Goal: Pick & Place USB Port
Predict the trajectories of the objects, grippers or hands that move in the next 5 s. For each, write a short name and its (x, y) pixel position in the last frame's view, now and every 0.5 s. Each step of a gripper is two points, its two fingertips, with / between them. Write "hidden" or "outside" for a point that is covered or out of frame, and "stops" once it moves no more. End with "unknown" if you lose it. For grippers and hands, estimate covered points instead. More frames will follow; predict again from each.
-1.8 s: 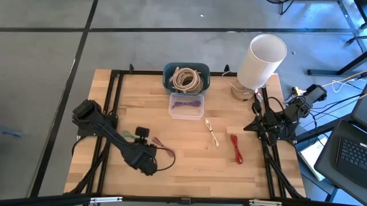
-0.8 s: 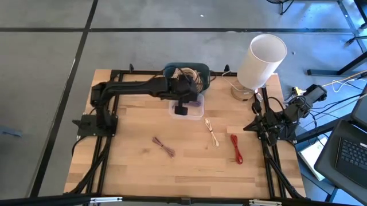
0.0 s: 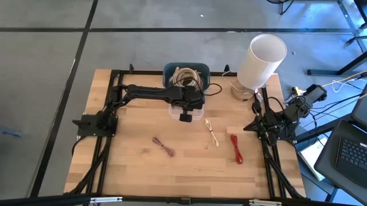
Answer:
robot's left gripper: (192, 105)/(192, 105) (193, 105)/(193, 105) (193, 103)/(193, 103) (192, 105)/(192, 105) (193, 106)/(193, 106) (192, 104)/(192, 108) (190, 101)/(190, 107) (168, 134)/(166, 140) (163, 147)/(162, 152) (165, 146)/(163, 150) (163, 143)/(162, 147)

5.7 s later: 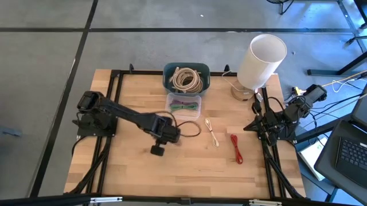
pink coiled cable: (170, 138) (188, 110) (187, 100) (185, 105) (185, 107) stops
robot's left gripper: (166, 139)/(166, 140) (185, 103)/(185, 103) (186, 102)/(186, 102) (183, 108)/(183, 108) (184, 110)/(184, 111) (182, 109)/(182, 110) (183, 109)/(182, 113) (184, 102)/(184, 107) (199, 108)/(198, 112) (169, 152)/(168, 154) (146, 130)/(145, 131)

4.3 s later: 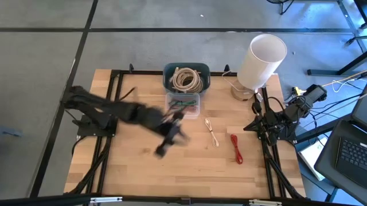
white coiled cable: (212, 132) (212, 132) (212, 132) (212, 132) (212, 132) (212, 132) (212, 132) (212, 132) (209, 130) (206, 126) (195, 116)
robot's left gripper: (190, 141)/(188, 144) (152, 136)/(152, 137) (148, 122)/(148, 123) stops
robot's right gripper: (244, 130)/(244, 129) (244, 130)/(244, 129) (246, 127)/(246, 126) (233, 125)/(233, 124) (216, 129)/(216, 128) (215, 128)/(215, 128) (209, 133)/(210, 132) (207, 132)/(210, 129) (209, 131)/(213, 129) (209, 129)/(209, 129) (194, 116)/(194, 116)

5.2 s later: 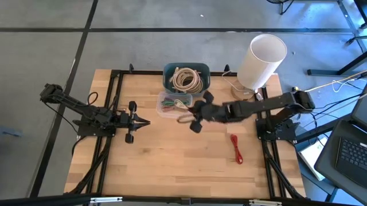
green coiled cable: (175, 103) (175, 103) (176, 103) (177, 103) (178, 103) (178, 103) hidden hidden hidden hidden (182, 104)
pink coiled cable: (175, 108) (175, 108) (176, 108) (178, 108) (179, 108) (178, 108) (178, 108) (178, 108) (181, 108) stops
white coiled cable: (186, 108) (175, 104) (175, 104) (177, 104) (178, 105) (178, 105) (177, 106) (178, 106) (180, 106) stops
clear plastic container: (174, 105) (174, 105) (176, 105) (177, 105) (178, 105) (178, 105) (177, 105) (178, 105) (180, 105) stops
purple coiled cable: (175, 101) (175, 101) hidden hidden hidden hidden hidden hidden hidden hidden (182, 102)
robot's right gripper: (188, 109)/(188, 109) (174, 103)/(174, 103) (173, 101)/(173, 101) (178, 103)/(178, 103) (177, 105)/(178, 104) (175, 103)/(175, 99) (184, 109)/(185, 106) (189, 108)/(189, 108) (192, 107)/(192, 107) (196, 107)/(196, 107) (188, 104)/(188, 104)

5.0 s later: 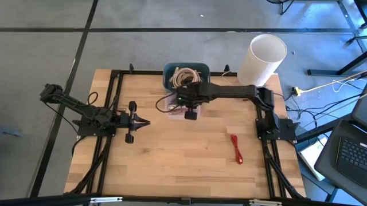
red coiled cable: (236, 149) (236, 149) (236, 149) (236, 149) (236, 149) (236, 149) (236, 149) (236, 149) (236, 149) (225, 140) (205, 114)
robot's right gripper: (188, 104)/(188, 104) (208, 104)/(208, 104) (231, 118)/(231, 118) (232, 135)/(232, 135) (236, 140)/(236, 140) (238, 138)/(239, 137) (242, 149)/(245, 146) (236, 152)/(241, 147) (233, 149)/(237, 145) (228, 143)/(228, 142) (199, 117)/(199, 117)

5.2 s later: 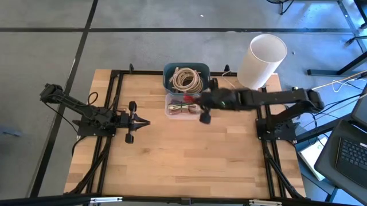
red coiled cable: (196, 101) (185, 100) (184, 104) (184, 108) stops
robot's right gripper: (193, 104)/(193, 103) (183, 98)/(183, 98) (182, 105)/(182, 104) (180, 108)/(180, 107) (181, 112)/(181, 112) (180, 112)/(181, 110) (180, 104)/(182, 97) (193, 117)/(193, 111) (210, 130)/(210, 130) (219, 136)/(219, 136) (212, 129)/(212, 129)

